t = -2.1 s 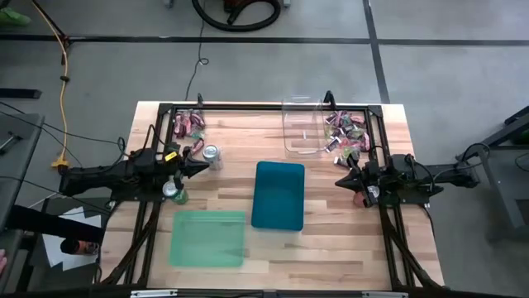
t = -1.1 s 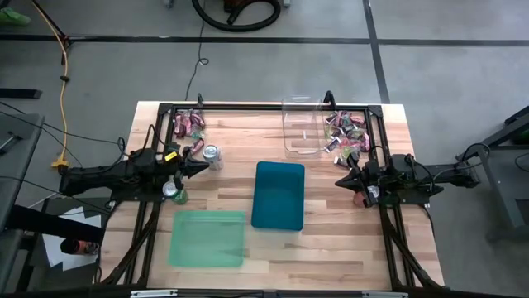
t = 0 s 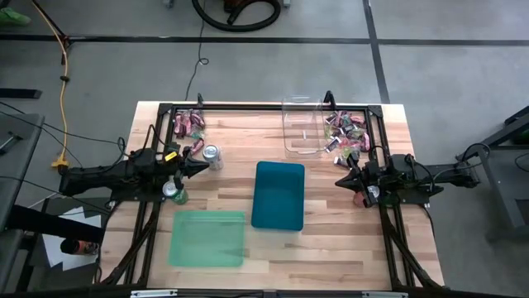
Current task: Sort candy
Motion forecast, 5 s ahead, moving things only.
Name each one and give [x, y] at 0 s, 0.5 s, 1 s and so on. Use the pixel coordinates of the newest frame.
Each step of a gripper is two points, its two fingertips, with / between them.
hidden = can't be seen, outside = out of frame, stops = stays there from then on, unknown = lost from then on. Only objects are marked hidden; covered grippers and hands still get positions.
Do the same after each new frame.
robot's right gripper: [335, 184]/[335, 184] [335, 184]/[335, 184] [335, 184]/[335, 184] [335, 184]/[335, 184] [372, 139]/[372, 139] [331, 118]/[331, 118] [344, 117]/[344, 117] [348, 138]/[357, 141] [349, 144]/[356, 149] [348, 147]/[354, 152] [345, 135]/[346, 135]

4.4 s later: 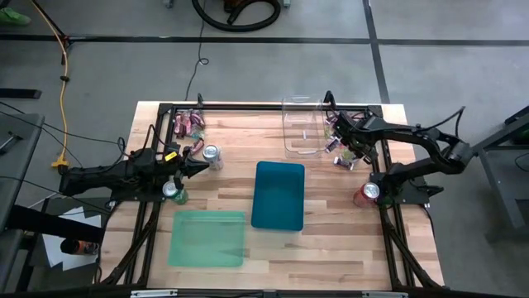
light green lollipop: [349, 154] [349, 155] [330, 133] [311, 140] stops
blue lollipop: [195, 135] [195, 135] [195, 135] [195, 135] [195, 135] [195, 135] [195, 136] [195, 136] [195, 137] [196, 134] [207, 119]
robot's left gripper: [209, 166]/[209, 166] [209, 166]/[209, 166] [209, 166]/[209, 166] [209, 166]/[209, 166] [201, 149]/[201, 149] [206, 120]/[209, 121] [188, 123]/[196, 123] [186, 135]/[193, 131] [190, 138]/[195, 134] [196, 135]/[197, 135] [204, 113]/[204, 113]
robot's right gripper: [348, 146]/[354, 152] [348, 143]/[348, 144] [319, 114]/[319, 114] [308, 129]/[311, 129] [296, 123]/[304, 122] [292, 109]/[300, 108] [296, 115]/[304, 114] [296, 115]/[304, 114] [296, 115]/[304, 114] [296, 115]/[304, 114] [292, 111]/[300, 109]

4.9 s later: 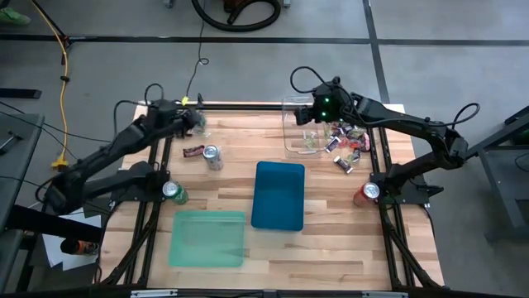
blue lollipop: [201, 122] [233, 109] [273, 107] [295, 117] [298, 127] [296, 136] stops
robot's left gripper: [200, 118]/[200, 118] [230, 105]/[230, 105] [274, 103]/[274, 104] [296, 116]/[296, 116] [286, 112]/[291, 117] [251, 109]/[254, 115] [228, 115]/[230, 119] stops
robot's right gripper: [294, 113]/[302, 111] [277, 114]/[279, 110] [281, 100]/[277, 95] [293, 93]/[288, 86] [294, 88]/[290, 81] [293, 86]/[290, 80] [287, 103]/[291, 101] [332, 96]/[341, 99] [341, 112]/[351, 114] [340, 140]/[349, 143] [342, 143]/[347, 145]

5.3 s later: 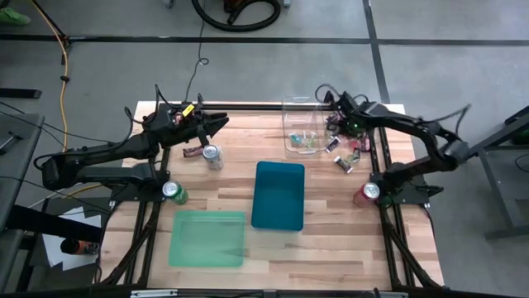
red lollipop: [345, 139] hidden [309, 132] stops
robot's left gripper: [227, 114]/[229, 118] [227, 114]/[229, 118] [227, 114]/[229, 118] [227, 114]/[229, 118] [225, 111]/[228, 114] [193, 107]/[203, 107] [182, 120]/[191, 119] [183, 120]/[190, 120] [187, 122]/[189, 122] [184, 120]/[193, 120] [180, 122]/[189, 122]
robot's right gripper: [342, 131]/[343, 131] [312, 105]/[312, 105] [301, 122]/[301, 122] [299, 123]/[300, 123] [292, 122]/[302, 120] [290, 115]/[300, 112] stops

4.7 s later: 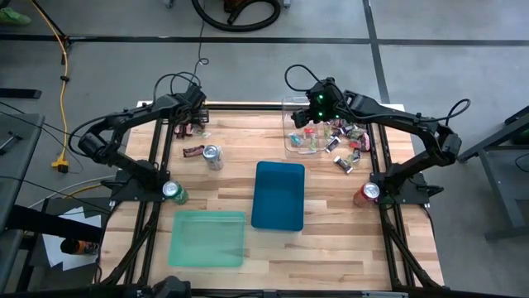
pink lollipop: hidden hidden hidden [200, 101] [236, 103] [280, 115] [296, 126] stops
robot's left gripper: [183, 119]/[191, 119] [181, 123]/[189, 122] [189, 116]/[190, 116] [191, 103]/[191, 103] [243, 108]/[243, 108] [295, 121]/[295, 121] [295, 130]/[299, 134] [278, 116]/[282, 122] [234, 103]/[238, 108] [227, 105]/[231, 109] [228, 105]/[232, 109]
robot's right gripper: [292, 117]/[301, 114] [292, 117]/[301, 114] [292, 117]/[302, 113] [287, 110]/[296, 107] [295, 94]/[301, 91] [303, 89]/[309, 86] [303, 89]/[309, 85] [314, 100]/[323, 98] [347, 135]/[361, 136] [346, 154]/[358, 159] [347, 156]/[354, 159]

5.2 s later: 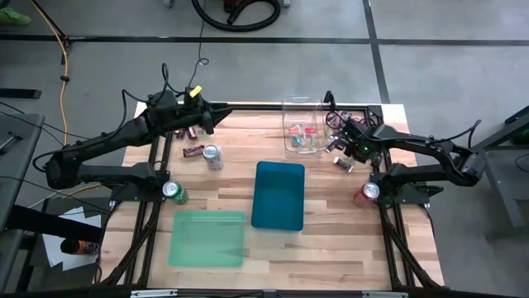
green lollipop: hidden hidden [336, 129] [308, 143] [305, 147] stops
green lollipop: [206, 134] [206, 134] [206, 134] [206, 134] [206, 134] [206, 134] hidden hidden hidden [241, 118] [284, 127]
robot's left gripper: [228, 105]/[232, 109] [228, 105]/[232, 109] [227, 105]/[231, 109] [227, 104]/[231, 108] [226, 103]/[230, 105] [196, 116]/[204, 120] [197, 132]/[205, 136] [199, 134]/[206, 137] [204, 124]/[205, 124] [241, 120]/[241, 120] [286, 126]/[286, 126]
robot's right gripper: [349, 156]/[353, 158] [349, 150]/[349, 150] [334, 110]/[334, 110] [313, 131]/[314, 131] [303, 130]/[311, 129] [297, 124]/[306, 123] [297, 124]/[305, 124] [297, 124]/[305, 124] [296, 124]/[305, 124] [284, 100]/[285, 99] [297, 83]/[292, 80]

